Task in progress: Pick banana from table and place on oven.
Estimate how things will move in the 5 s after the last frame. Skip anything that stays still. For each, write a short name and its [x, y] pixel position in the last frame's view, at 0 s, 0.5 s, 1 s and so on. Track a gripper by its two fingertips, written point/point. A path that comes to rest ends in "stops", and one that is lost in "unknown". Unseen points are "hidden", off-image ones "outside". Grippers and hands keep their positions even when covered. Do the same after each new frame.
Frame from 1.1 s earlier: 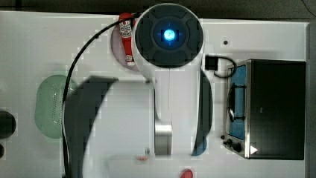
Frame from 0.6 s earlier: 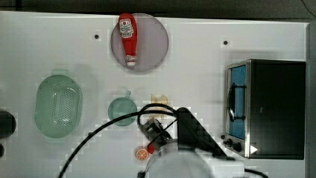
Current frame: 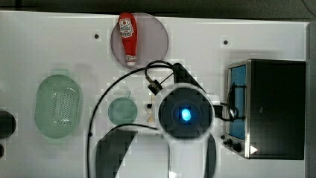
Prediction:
peeled toy banana: [159, 107] [159, 107] hidden hidden hidden hidden hidden [224, 86] [248, 89] hidden hidden
gripper: [180, 115]/[160, 92] [170, 117]/[155, 101] [166, 119]/[152, 103] [163, 117]/[150, 104] [157, 110]/[151, 104] [158, 115]/[152, 109] [164, 88]/[155, 79] [219, 96]/[211, 85] [275, 112]/[268, 102] [298, 118]/[284, 104] [294, 113]/[272, 95]

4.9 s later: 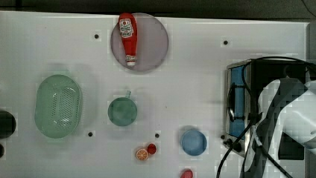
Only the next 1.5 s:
gripper: [298, 114]/[276, 95] [266, 112]/[243, 92] [207, 108]/[183, 78] [156, 127]/[132, 98]

